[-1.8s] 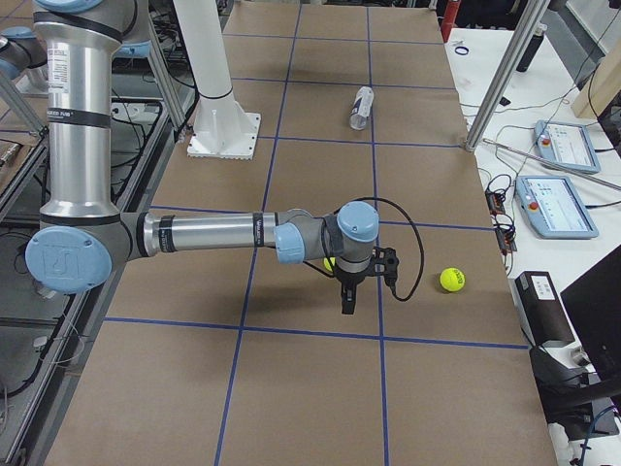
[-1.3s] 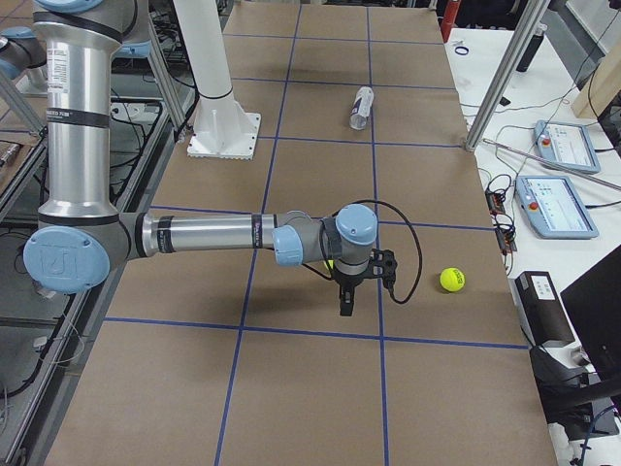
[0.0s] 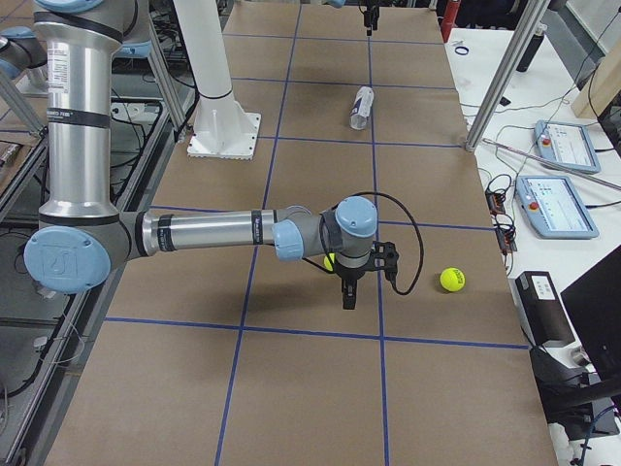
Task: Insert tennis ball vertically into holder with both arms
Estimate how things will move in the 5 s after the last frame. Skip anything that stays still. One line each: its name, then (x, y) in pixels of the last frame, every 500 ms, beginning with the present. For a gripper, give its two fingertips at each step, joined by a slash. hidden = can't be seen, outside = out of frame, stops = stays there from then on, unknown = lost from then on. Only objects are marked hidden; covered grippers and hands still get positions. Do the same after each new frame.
robot's left gripper: (373, 35)/(368, 40) (379, 69)/(367, 74) (377, 91)/(360, 98) (368, 108)/(347, 114) (364, 116)/(343, 118) (366, 117)/(346, 119) (365, 121)/(345, 122) (365, 125)/(345, 126) (366, 125)/(348, 126) (370, 122)/(353, 124) (381, 115)/(363, 122)
robot's right gripper: (347, 274)/(348, 305) (347, 275)/(348, 306) (347, 275)/(348, 305) (348, 274)/(348, 304) (348, 274)/(348, 304) (348, 274)/(348, 304) (348, 273)/(349, 304) (348, 273)/(349, 303) (348, 273)/(349, 303) (348, 272)/(349, 302) (352, 263)/(355, 293)

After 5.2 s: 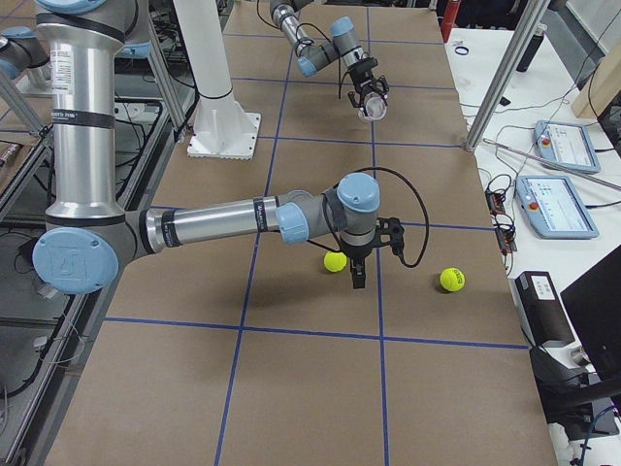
clear tennis ball can: (371, 108) (367, 110) (363, 112) (361, 114) (360, 115) (359, 115) (359, 115) (357, 116) (355, 117) stops
yellow tennis ball: (335, 261) (335, 261) (335, 261) (335, 261) (335, 261) (335, 261) (335, 261) (337, 255) (344, 228) (351, 202) (353, 164)
robot's left gripper: (384, 109)/(367, 118) (385, 99)/(369, 108) (375, 97)/(360, 105) (373, 93)/(359, 100) (370, 93)/(357, 100) (369, 94)/(356, 101) (369, 94)/(356, 101) (369, 94)/(355, 102) (366, 95)/(352, 102) stops
robot's right gripper: (354, 255)/(358, 285) (352, 243)/(356, 273) (343, 225)/(347, 252) (332, 231)/(336, 257) (332, 245)/(340, 270) (334, 243)/(342, 266) (332, 248)/(340, 270) (332, 255)/(338, 271) (334, 246)/(340, 263) (348, 195)/(352, 212) (357, 140)/(359, 156)

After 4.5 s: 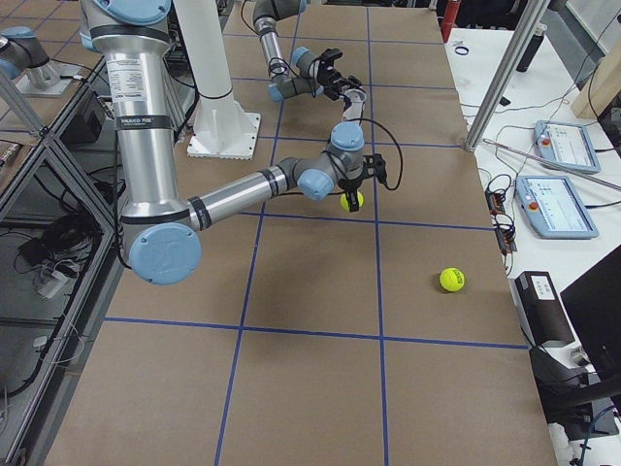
yellow tennis ball: (351, 201) (353, 163) (354, 125) (355, 100) (355, 91) (354, 91) (352, 93) (351, 96) (351, 98) (350, 100) hidden
robot's right gripper: (349, 194)/(353, 210) (357, 139)/(359, 154) (355, 108)/(355, 124) (354, 93)/(353, 108) (354, 85)/(353, 100) (351, 87)/(350, 101) (351, 87)/(350, 101) (351, 86)/(350, 101) (351, 83)/(350, 102) (351, 83)/(350, 102) (369, 107)/(367, 126)

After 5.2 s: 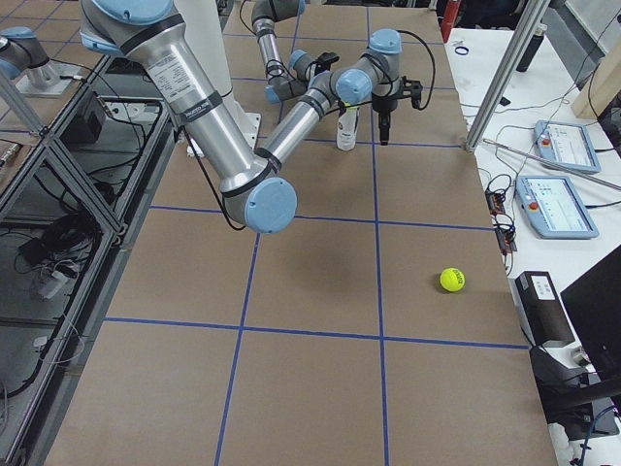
yellow tennis ball: (452, 280) (452, 280) (452, 280) (452, 280) (452, 279) (450, 259) (447, 239) (438, 208) (407, 144) (379, 112) (361, 93)
robot's right gripper: (385, 127)/(385, 146) (434, 192)/(436, 213) (454, 239)/(456, 261) (454, 256)/(456, 278) (451, 265)/(454, 286) (450, 269)/(453, 287) (452, 263)/(454, 277) (439, 200)/(439, 215) (404, 135)/(401, 150) (374, 97)/(370, 112) (358, 85)/(354, 99)

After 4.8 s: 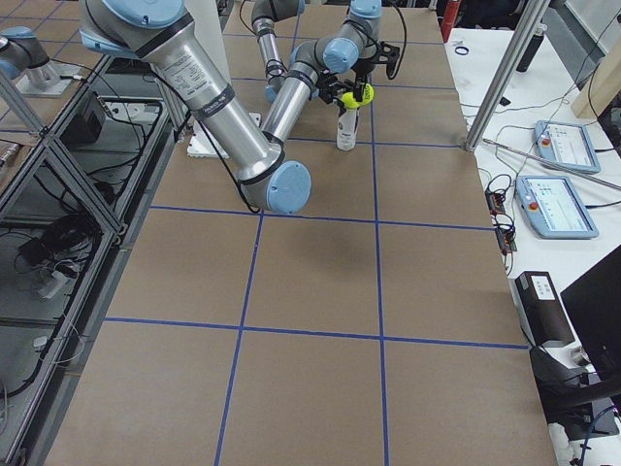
yellow tennis ball: (350, 101) (350, 105) (350, 109) (349, 113) (349, 121) (348, 128) (348, 136) (347, 138) (347, 138) (347, 138) hidden
yellow tennis ball: (363, 93) (359, 92) (355, 91) (352, 90) (350, 100) (349, 111) (349, 122) (348, 124) (348, 124) (348, 124) hidden
robot's left gripper: (359, 100)/(343, 107) (359, 100)/(343, 107) (359, 99)/(343, 107) (359, 99)/(343, 106) (359, 99)/(343, 106) (359, 99)/(342, 106) (359, 99)/(342, 106) (359, 96)/(342, 103) (356, 79)/(339, 85) (360, 55)/(345, 63) (377, 34)/(368, 44)
robot's right gripper: (364, 88)/(360, 103) (354, 82)/(351, 96) (351, 82)/(348, 96) (351, 84)/(348, 98) (351, 86)/(348, 99) (353, 87)/(349, 100) (354, 84)/(349, 102) (353, 83)/(349, 101) (360, 91)/(355, 110) (376, 124)/(372, 145) (381, 174)/(382, 196)

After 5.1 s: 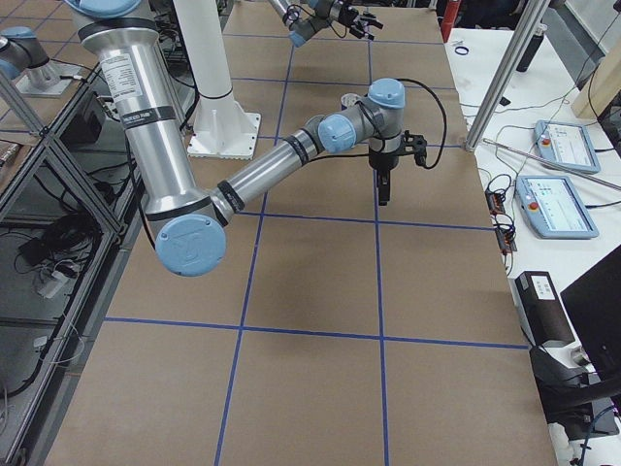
robot's left gripper: (380, 31)/(372, 41) (398, 9)/(394, 21) (393, 2)/(393, 13) (384, 3)/(385, 11) (373, 5)/(375, 12) (369, 4)/(370, 11) (368, 4)/(369, 11) (361, 5)/(363, 11) (360, 5)/(361, 12) (361, 4)/(363, 11) outside/(362, 8)
robot's right gripper: (381, 181)/(382, 203) (381, 207)/(384, 231) (380, 219)/(382, 244) (377, 233)/(381, 260) (372, 240)/(376, 269) (368, 249)/(371, 279) (367, 257)/(370, 288) (366, 258)/(369, 289) (364, 261)/(366, 292) (362, 264)/(364, 295) (362, 266)/(364, 297)

